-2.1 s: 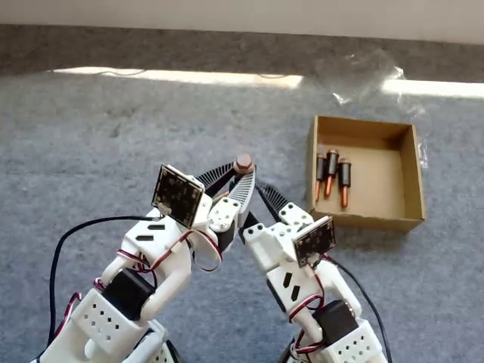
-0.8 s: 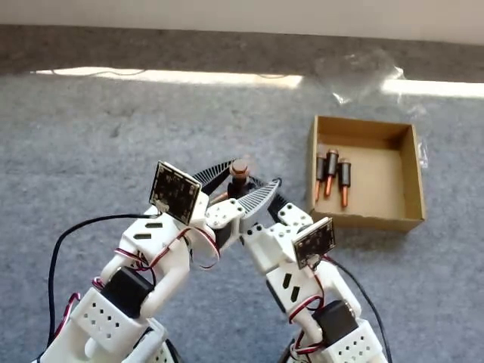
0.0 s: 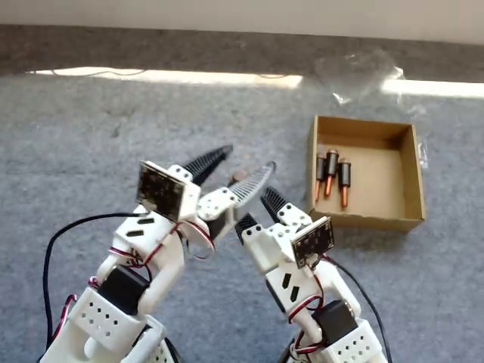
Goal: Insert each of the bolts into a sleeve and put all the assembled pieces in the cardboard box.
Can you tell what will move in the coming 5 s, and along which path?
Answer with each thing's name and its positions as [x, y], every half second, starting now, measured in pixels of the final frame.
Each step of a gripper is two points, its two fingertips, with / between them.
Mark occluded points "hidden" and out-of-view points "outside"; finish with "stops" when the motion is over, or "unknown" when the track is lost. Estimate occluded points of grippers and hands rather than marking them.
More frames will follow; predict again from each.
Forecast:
copper-tipped bolt: [238, 195] [243, 194] [253, 191] [272, 185] [309, 182] [335, 167] hidden hidden [364, 177] [359, 180] hidden
black sleeve: [238, 192] [243, 190] [254, 187] [273, 181] [309, 179] [336, 163] hidden hidden hidden hidden hidden
left gripper: [231, 147]/[274, 163] [175, 130]/[194, 136] [140, 131]/[144, 132] [135, 162]/[139, 163] [139, 177]/[142, 178] [131, 183]/[136, 184] [127, 185]/[132, 186] stops
right gripper: [230, 188]/[250, 182] [234, 185]/[255, 178] [244, 181]/[265, 175] [263, 175]/[284, 171] [299, 173]/[321, 170] [326, 156]/[347, 157] [347, 156]/[366, 158] [363, 162]/[379, 165] [358, 169]/[373, 172] [351, 168]/[371, 171] [342, 160]/[368, 162]

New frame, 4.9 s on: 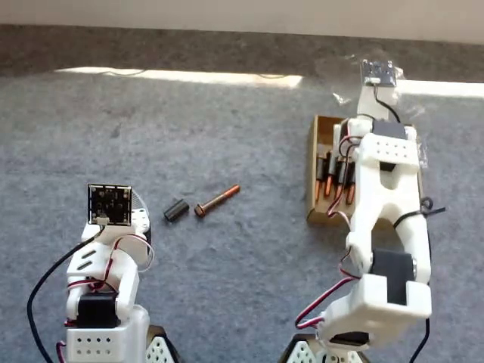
left gripper: [126, 187]/[130, 188] [125, 187]/[130, 188] [107, 190]/[111, 191] [91, 194]/[95, 194] [84, 196]/[89, 197] [78, 199]/[82, 200] [71, 202]/[75, 203] [62, 206]/[67, 207] [61, 206]/[66, 207] [61, 206]/[66, 207] [64, 209]/[68, 210]
right gripper: [345, 163]/[371, 166] [311, 163]/[335, 161] [257, 176]/[279, 169] [226, 184]/[246, 178] [211, 185]/[231, 183] [196, 187]/[216, 189] [180, 190]/[199, 198] [173, 190]/[190, 201] [171, 195]/[187, 209] [167, 202]/[182, 217] [169, 203]/[182, 217]

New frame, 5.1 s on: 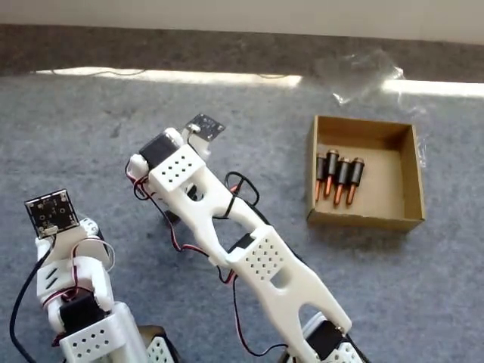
black sleeve: [176, 211] [176, 211] [175, 208] [175, 206] hidden [247, 160] hidden hidden hidden [279, 217] [275, 219]
right gripper: [170, 203]/[182, 217] [172, 205]/[181, 217] [172, 202]/[182, 213] [174, 190]/[186, 200] [195, 159]/[211, 161] [241, 163]/[257, 162] [254, 184]/[269, 181] [266, 206]/[281, 200] [271, 215]/[286, 209] [271, 218]/[285, 209] [268, 221]/[281, 212]

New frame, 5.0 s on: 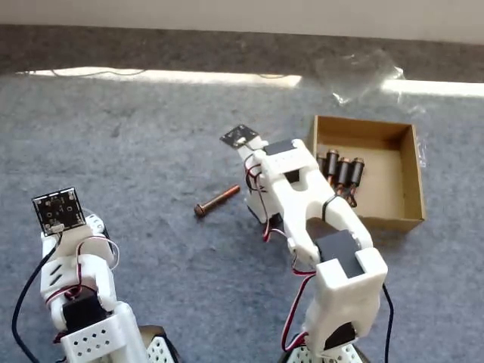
black sleeve: [275, 219] [274, 195] [273, 171] [284, 167] [296, 172] [307, 190] [315, 206] [312, 213] [310, 213] stops
left gripper: [73, 206]/[77, 206] [73, 206]/[77, 206] [73, 206]/[77, 206] [77, 205]/[81, 205] [83, 203]/[88, 204] [94, 203]/[99, 204] [111, 203]/[116, 204] [139, 201]/[144, 203] [142, 200]/[146, 202] [166, 202]/[170, 205] [195, 201]/[202, 211]
right gripper: [268, 221]/[281, 212] [266, 198]/[281, 189] [265, 175]/[280, 166] [275, 172]/[292, 163] [286, 178]/[306, 169] [297, 193]/[317, 187] [304, 206]/[325, 203] [302, 211]/[323, 209] [299, 211]/[320, 210] stops

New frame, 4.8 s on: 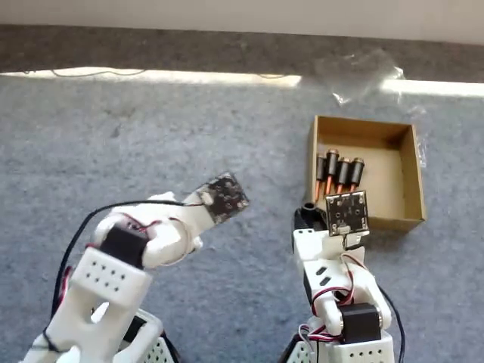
copper-tipped bolt: hidden hidden [217, 200] [217, 200] [217, 200] [219, 202] [211, 197] [200, 175] [197, 188] [194, 202] [193, 211]
left gripper: [191, 203]/[195, 206] [200, 200]/[213, 218] [204, 193]/[217, 218] [203, 191]/[214, 212] [206, 194]/[214, 215] [209, 201]/[213, 209] [202, 197]/[206, 203] [188, 178]/[191, 188] [183, 188]/[185, 198] [179, 197]/[178, 209] [180, 203]/[178, 215]

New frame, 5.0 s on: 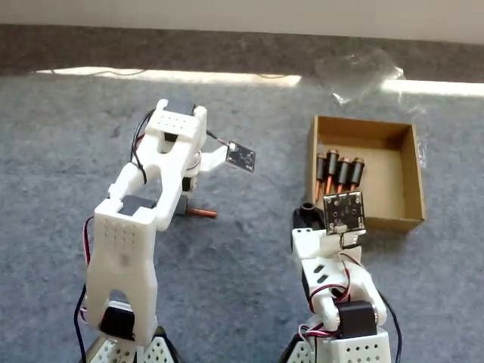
left gripper: [180, 203]/[178, 215] [185, 175]/[184, 192] [178, 153]/[189, 167] [168, 179]/[187, 183] [163, 201]/[182, 198] [168, 212]/[181, 203] [169, 211]/[181, 203] [169, 212]/[180, 203] [170, 212]/[181, 203] [172, 213]/[183, 205] [179, 216]/[188, 209]

